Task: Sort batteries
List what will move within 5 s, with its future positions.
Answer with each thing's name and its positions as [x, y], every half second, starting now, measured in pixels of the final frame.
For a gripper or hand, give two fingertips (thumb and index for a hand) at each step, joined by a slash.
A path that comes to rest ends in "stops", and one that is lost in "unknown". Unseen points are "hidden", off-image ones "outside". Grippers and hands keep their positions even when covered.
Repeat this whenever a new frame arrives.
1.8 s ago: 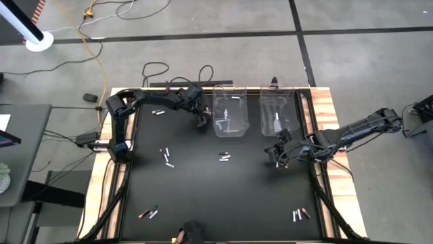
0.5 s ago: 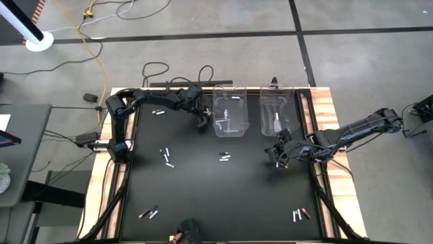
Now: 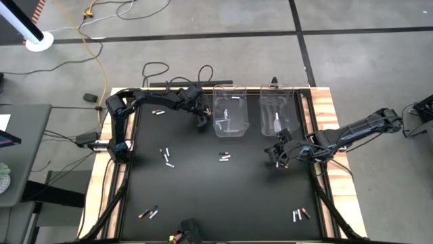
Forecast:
white battery: [206, 111] [206, 111] [204, 112] [202, 113] [202, 97] [215, 90] [229, 98] [234, 108] [235, 112] hidden [241, 113]
robot's left gripper: [207, 108]/[209, 116] [207, 108]/[209, 115] [204, 107]/[206, 115] [200, 109]/[202, 117] [200, 95]/[204, 102] [215, 77]/[218, 85] [232, 91]/[233, 99] [233, 103]/[235, 111] [232, 107]/[234, 115] [229, 109]/[231, 117] [233, 103]/[235, 113]

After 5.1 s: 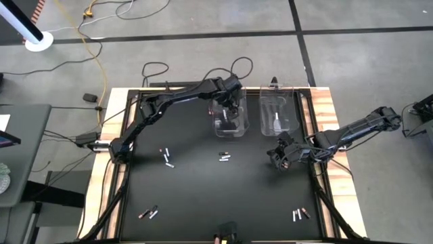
robot's left gripper: [234, 101]/[237, 110] [233, 97]/[237, 106] [228, 87]/[232, 98] [227, 90]/[231, 100] [233, 99]/[236, 109] [238, 103]/[241, 113] [211, 103]/[217, 113] [189, 108]/[195, 118] [173, 109]/[178, 119] [163, 113]/[168, 123] [161, 116]/[166, 127]
robot's right gripper: [267, 154]/[267, 154] [267, 154]/[267, 154] [267, 154]/[267, 154] [266, 154]/[267, 154] [266, 154]/[267, 154] [267, 156]/[267, 156] [267, 156]/[267, 156] [261, 142]/[261, 142] [249, 123]/[249, 123] [244, 103]/[246, 103] [241, 105]/[248, 104]

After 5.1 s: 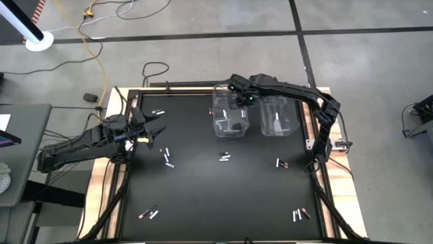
clear plastic bin with several batteries: [230, 111] [226, 111] [223, 111] [209, 111] [201, 110] stops
white battery: [242, 114] [239, 114] [235, 114] [220, 113] [212, 113] stops
black and copper battery: [210, 111] [207, 111] [204, 111] [188, 112] [174, 112] [166, 113] stops
black and copper battery: [212, 111] [209, 111] [206, 111] [191, 112] [179, 112] [169, 112] stops
robot's right gripper: [241, 106]/[249, 105] [244, 109]/[248, 109] [236, 108]/[236, 108] [222, 109]/[222, 109] [213, 109]/[213, 109] [212, 110]/[214, 110] [211, 108]/[216, 108] [222, 92]/[229, 91] [261, 84]/[267, 81] [292, 103]/[298, 103] [293, 108]/[299, 108]

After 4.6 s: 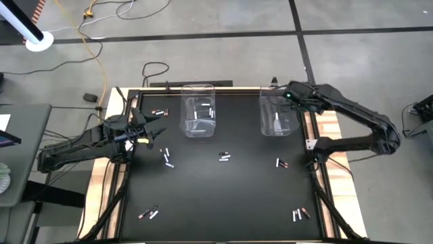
clear plastic bin: [279, 110] [279, 110] [276, 111] [268, 112] [260, 113] [247, 111] [235, 109] stops
robot's right gripper: [294, 105]/[300, 105] [292, 109]/[298, 109] [291, 111]/[297, 111] [290, 115]/[291, 115] [271, 117]/[271, 117] [252, 114]/[252, 114] [248, 112]/[248, 112] [249, 113]/[250, 113] [249, 113]/[252, 114] [249, 107]/[254, 107] [252, 118]/[257, 116]

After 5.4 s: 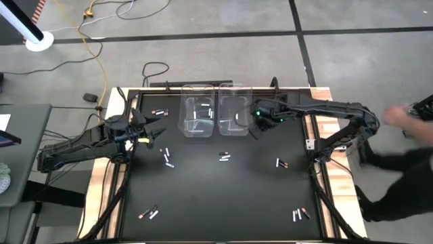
white battery: [277, 163] [277, 163] [277, 163] [277, 163] [277, 163] hidden hidden hidden [267, 163] [260, 163] [254, 163]
human hand: [390, 108]/[384, 117] [353, 89]/[349, 98] [299, 25]/[298, 33] outside outside outside outside outside outside outside outside
robot's right gripper: [257, 129]/[261, 125] [264, 136]/[267, 133] [271, 142]/[274, 139] [276, 150]/[278, 146] [281, 155]/[283, 152] [284, 164]/[286, 159] [284, 166]/[285, 162] [281, 166]/[283, 162] stops

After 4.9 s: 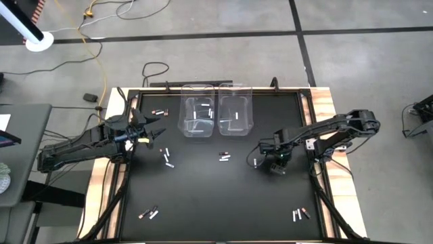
robot's right gripper: [281, 167]/[283, 163] [282, 167]/[284, 163] [283, 165]/[285, 162] [282, 163]/[283, 163] [276, 160]/[277, 160] [250, 136]/[251, 135] [222, 100]/[223, 100] [225, 111]/[226, 110] [225, 114]/[225, 113] [231, 109]/[232, 109] [235, 113]/[235, 112]

